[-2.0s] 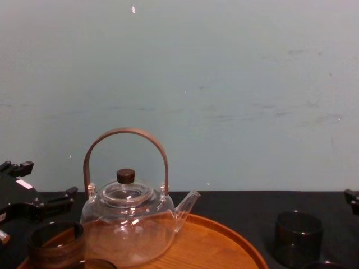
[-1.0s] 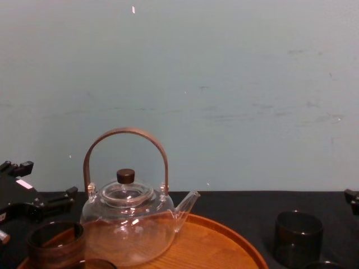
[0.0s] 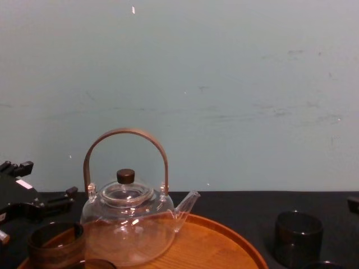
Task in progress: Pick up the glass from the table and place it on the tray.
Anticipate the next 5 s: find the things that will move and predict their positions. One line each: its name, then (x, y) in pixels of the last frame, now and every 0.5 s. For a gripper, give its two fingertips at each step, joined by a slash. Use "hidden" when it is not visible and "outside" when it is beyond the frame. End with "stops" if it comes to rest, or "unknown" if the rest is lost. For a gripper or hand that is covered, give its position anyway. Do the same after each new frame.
smoked glass cup: (325, 266) (325, 266) (325, 266) (325, 266) (325, 266) (325, 266) (325, 266) (325, 265) (325, 265) (325, 264) (321, 258)
right gripper: (349, 203)/(358, 183) (358, 214)/(358, 193) outside outside outside outside outside outside (314, 268)/(335, 268) (313, 268)/(335, 268) (306, 268)/(328, 249)

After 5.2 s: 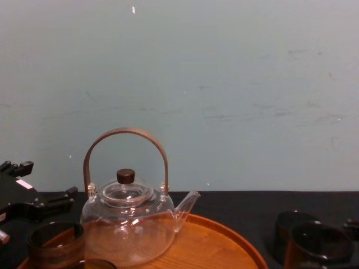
smoked glass cup: (319, 253) (269, 244) (215, 241) (193, 257) (187, 264) (186, 266) (186, 267) hidden hidden hidden hidden
right gripper: (302, 268)/(323, 235) (254, 260)/(275, 220) (200, 263)/(221, 217) (182, 268)/(199, 243) (178, 268)/(194, 263) (178, 268)/(194, 268) (184, 268)/(200, 268) (196, 268)/(213, 264) (209, 268)/(226, 260) (237, 268)/(256, 248) (287, 263)/(308, 225)

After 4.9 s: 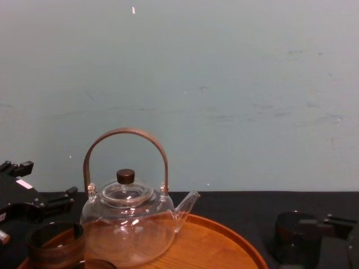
smoked glass cup: (298, 240) (298, 240) (298, 240) (298, 240) (298, 240) (297, 240) (297, 240) (296, 240) (296, 240) (300, 228) (273, 202)
right gripper: (280, 268)/(300, 228) (312, 241)/(343, 214) (312, 243)/(345, 222) (304, 243)/(337, 226) (296, 240)/(332, 223) (288, 240)/(323, 223) (279, 240)/(313, 222) (275, 240)/(308, 222) (275, 239)/(307, 222) (281, 224)/(311, 207) (256, 202)/(284, 180)

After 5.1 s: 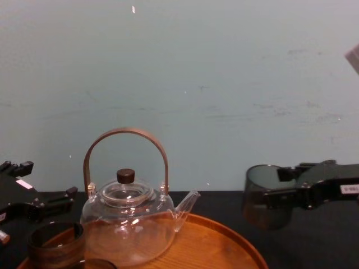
smoked glass cup: (268, 197) (234, 214) (220, 235) (217, 247) (218, 251) stops
right gripper: (251, 198)/(279, 174) (218, 215)/(243, 189) (205, 239)/(228, 210) (202, 252)/(224, 223) (202, 258)/(225, 229) (202, 261)/(225, 231) (205, 262)/(229, 231) (215, 259)/(238, 227) (231, 257)/(256, 224) (273, 250)/(296, 217) (299, 211)/(329, 184)

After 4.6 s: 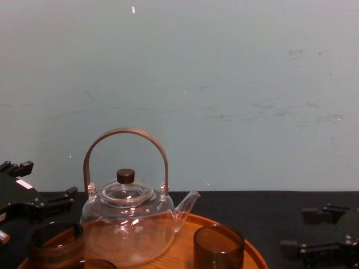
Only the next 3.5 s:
right gripper: (282, 249)/(303, 216) (303, 202)/(335, 177) (309, 208)/(343, 184) (316, 215)/(352, 192) (319, 217)/(355, 196) stops

